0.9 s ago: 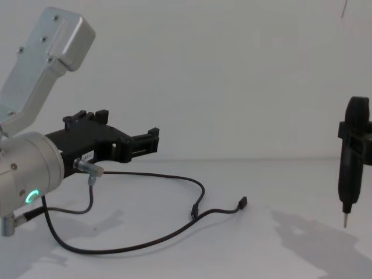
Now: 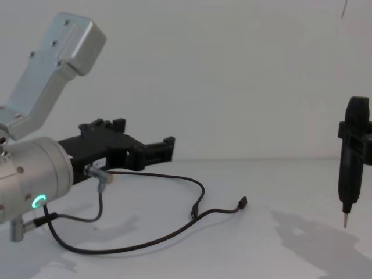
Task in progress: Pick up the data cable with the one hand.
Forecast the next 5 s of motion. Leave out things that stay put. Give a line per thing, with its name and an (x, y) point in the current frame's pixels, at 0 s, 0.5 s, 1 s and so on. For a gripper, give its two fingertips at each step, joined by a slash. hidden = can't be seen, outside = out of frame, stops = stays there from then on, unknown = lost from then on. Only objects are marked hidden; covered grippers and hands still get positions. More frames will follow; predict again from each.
black data cable: (138, 210) (138, 210) (138, 210) (140, 210) (142, 211) (146, 210) (151, 207) (156, 204) (158, 200) (159, 198) (158, 197)
black electric screwdriver: (352, 157) (352, 157) (352, 157) (352, 157) (352, 157) (352, 157) (352, 157) (352, 157) (347, 143) (339, 123) (336, 113)
left gripper: (170, 149)/(120, 127) (206, 195)/(159, 170) (234, 241)/(189, 213) (230, 234)/(201, 215) (226, 227)/(213, 218) (225, 219)/(221, 215) (228, 209)/(224, 205) (230, 199)/(227, 195) (231, 192)/(228, 187) (231, 188)/(228, 183) (230, 187)/(227, 182)
right gripper: (341, 130)/(355, 129) (341, 130)/(355, 129) (341, 130)/(355, 129) (341, 130)/(355, 129) (341, 130)/(355, 129) (341, 130)/(355, 129) (341, 130)/(355, 129) (341, 130)/(355, 129) (336, 117)/(350, 116) (331, 96)/(344, 97) (329, 84)/(342, 86)

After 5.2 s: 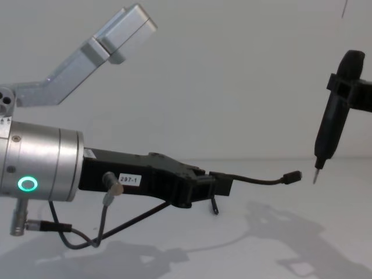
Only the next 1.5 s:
black electric screwdriver: (335, 111) (332, 111) (328, 110) (325, 110)
right gripper: (330, 82)/(342, 84) (326, 81)/(338, 84) (323, 81)/(335, 84) (320, 80)/(331, 83)

